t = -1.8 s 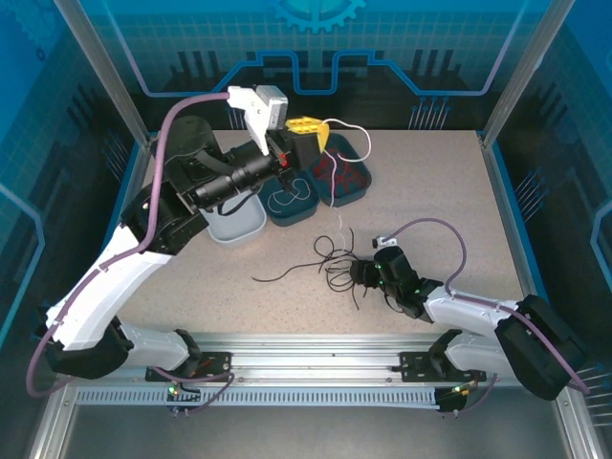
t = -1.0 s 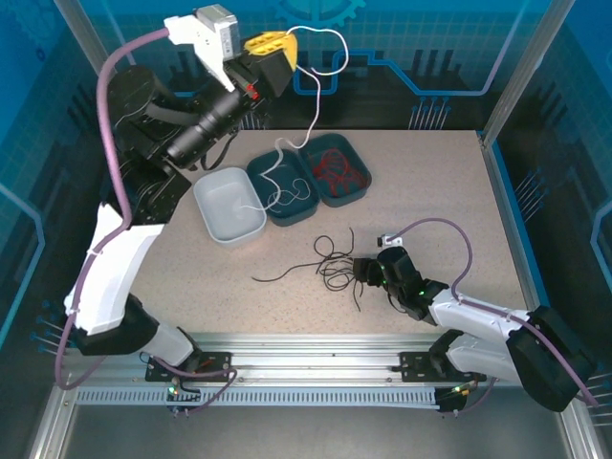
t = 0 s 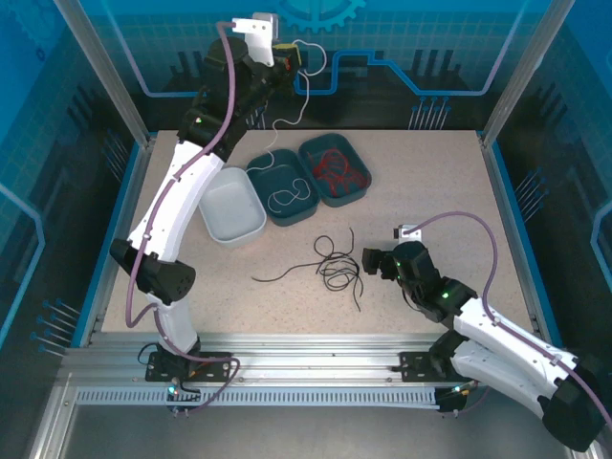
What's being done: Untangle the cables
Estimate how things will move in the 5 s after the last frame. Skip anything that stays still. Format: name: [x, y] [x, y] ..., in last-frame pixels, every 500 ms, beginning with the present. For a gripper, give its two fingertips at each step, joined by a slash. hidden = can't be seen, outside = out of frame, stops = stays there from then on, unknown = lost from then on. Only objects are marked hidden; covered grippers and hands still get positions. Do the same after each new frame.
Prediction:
long white cable: [295, 106] [299, 140] [291, 151] [289, 176] [288, 187] [286, 194] stops
robot's left gripper: [294, 49]/[295, 49] [281, 88]/[282, 88] [275, 98]/[275, 98] [276, 138]/[276, 138] [272, 161]/[275, 160] [274, 172]/[287, 169] [251, 166]/[283, 158] [240, 209]/[272, 206] [253, 246]/[284, 247] stops
robot's right gripper: [371, 249]/[405, 249] [370, 248]/[404, 248] [372, 247]/[407, 248] [376, 246]/[412, 248] [377, 247]/[413, 248] [378, 245]/[414, 247] [361, 242]/[397, 242] [346, 244]/[381, 242] [350, 251]/[369, 251] [341, 256]/[357, 258] [339, 255]/[352, 258]

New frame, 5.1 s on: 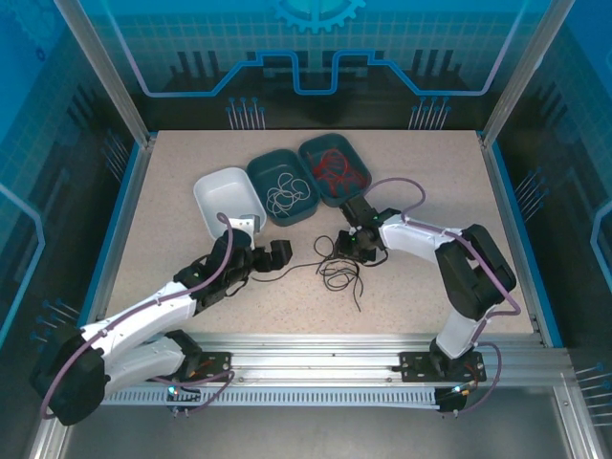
short white cable: [343, 258] [342, 255] [335, 249] [331, 243] [332, 239] [338, 231] [340, 223] [340, 219] [339, 216] [335, 190] [320, 173]
black cable: [344, 275] [344, 275] [344, 275] [344, 275] [344, 275] [344, 275] [332, 278] [330, 279] [328, 277] [336, 277] [339, 277]
robot's left gripper: [257, 245]/[287, 244] [257, 247]/[287, 246] [264, 248]/[293, 248] [300, 248]/[319, 255] [326, 253]/[336, 260] [332, 244]/[332, 244] [327, 229]/[327, 229] [320, 218]/[321, 219] [316, 197]/[316, 197] [316, 174]/[317, 174] [295, 147]/[295, 147]
robot's right gripper: [340, 255]/[349, 257] [342, 247]/[342, 247] [327, 228]/[328, 228] [324, 213]/[324, 213] [324, 210]/[325, 209] [344, 206]/[344, 206] [365, 212]/[365, 212] [379, 214]/[379, 214] [391, 232]/[392, 233] [372, 228]/[393, 231] [374, 229]/[405, 235]

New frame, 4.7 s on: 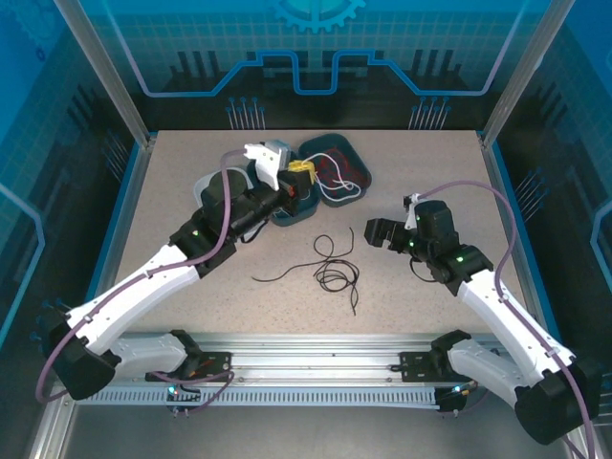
short white cable: [334, 180] [310, 168] [294, 164] [291, 178] [290, 187] stops
robot's left gripper: [312, 166]/[312, 166] [284, 143]/[284, 143] [272, 159]/[272, 159] [271, 175]/[274, 174] [261, 175]/[274, 170] [262, 183]/[293, 179] [231, 224]/[261, 217] [227, 227]/[258, 220] stops
robot's right gripper: [370, 226]/[401, 231] [375, 228]/[407, 234] [380, 226]/[413, 233] [381, 228]/[414, 236] [381, 229]/[415, 236] [361, 234]/[397, 235] [333, 267]/[357, 261] [330, 273]/[345, 266] [330, 275]/[339, 270] [331, 273]/[345, 267] [338, 278]/[346, 275]

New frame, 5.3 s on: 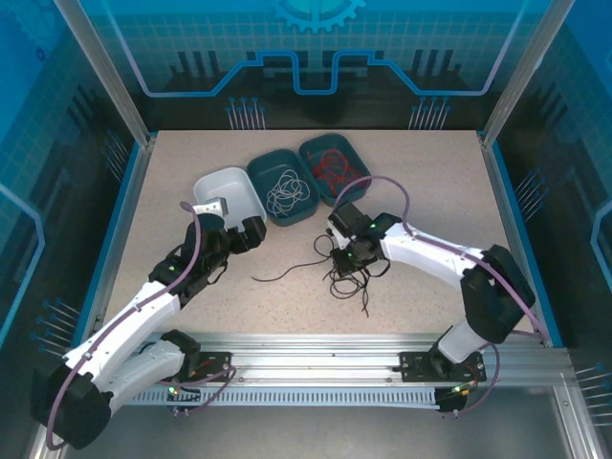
black cable: [348, 282] [348, 282] [348, 282] [346, 273] [344, 257] [338, 240] [335, 235] [330, 230] [315, 220] [281, 207] [239, 189]
black cable: [349, 284] [349, 284] [349, 284] [348, 281] [346, 274] stops
robot's left gripper: [228, 230]/[258, 222] [232, 232]/[262, 224] [235, 233]/[265, 225] [235, 233]/[265, 225] [248, 230]/[277, 226] [282, 233]/[301, 235] [316, 237]/[329, 240] [319, 226]/[319, 226] [300, 209]/[300, 209] [247, 183]/[248, 183] [216, 180]/[217, 180]
robot's right gripper: [342, 267]/[343, 267] [351, 269]/[365, 263] [356, 290]/[373, 283] [354, 278]/[357, 277] [357, 257]/[357, 257] [356, 239]/[357, 239] [352, 235]/[353, 235] [367, 233]/[368, 233] [367, 238]/[390, 239] [362, 238]/[395, 239] [362, 240]/[395, 242]

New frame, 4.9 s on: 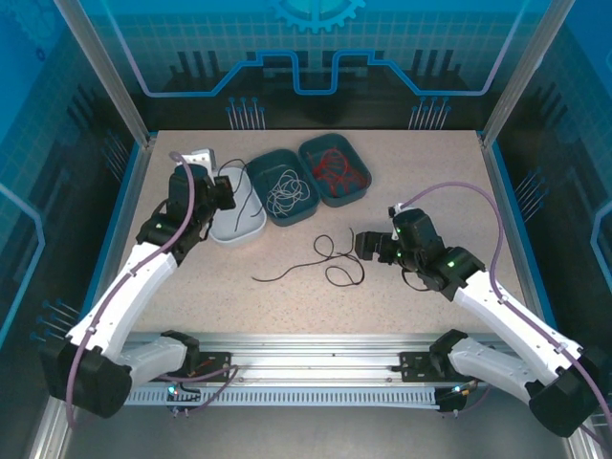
black cable: [241, 189] [228, 190] [231, 196] [228, 203] [224, 210] stops
black cable: [344, 271] [344, 271] [344, 271] [344, 271] [344, 271] [344, 271] [345, 266] [348, 250] [351, 234] [349, 229] [341, 227]
robot's left gripper: [224, 180]/[224, 180] [206, 189]/[206, 189] [213, 197]/[213, 197] [211, 201]/[226, 192] [225, 201]/[254, 190] [255, 236]/[285, 233] [250, 231]/[281, 228] [250, 232]/[280, 228] [264, 229]/[292, 228] [308, 235]/[322, 243] [333, 232]/[343, 238]
robot's right gripper: [362, 240]/[395, 241] [363, 241]/[396, 243] [363, 242]/[397, 243] [365, 240]/[399, 242] [367, 243]/[401, 245] [344, 266]/[370, 261] [336, 276]/[354, 272] [345, 265]/[346, 265] [358, 241]/[358, 241] [358, 234]/[359, 234] [348, 233]/[348, 233]

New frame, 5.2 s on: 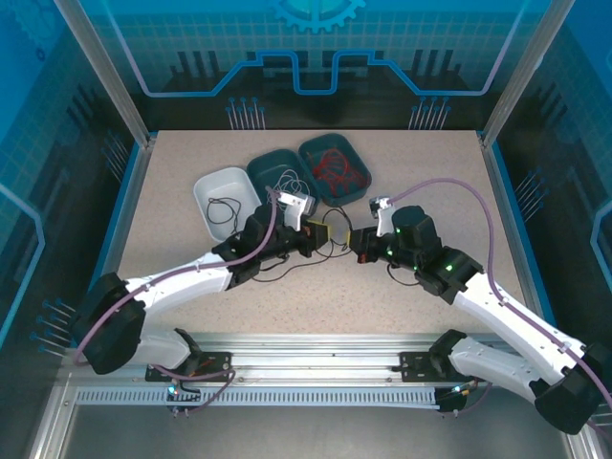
black cable: [338, 227] [329, 227] [302, 213] [259, 185] [233, 174] [232, 186] [234, 195] [239, 200] [242, 205] stops
robot's left gripper: [328, 227]/[331, 228] [310, 224]/[311, 224] [285, 210]/[285, 210] [232, 177]/[233, 177] [206, 173]/[207, 173] [202, 184]/[203, 183] [215, 194]/[215, 194] [218, 208]/[220, 208] [215, 212]/[218, 212] [218, 206]/[227, 206] [211, 198]/[234, 197]
robot's right gripper: [349, 235]/[349, 234] [365, 229]/[366, 229] [338, 234]/[366, 229] [350, 232]/[385, 230] [352, 234]/[387, 231] [353, 234]/[387, 232] [353, 234]/[387, 232] [352, 235]/[386, 233] [354, 234]/[389, 232] stops

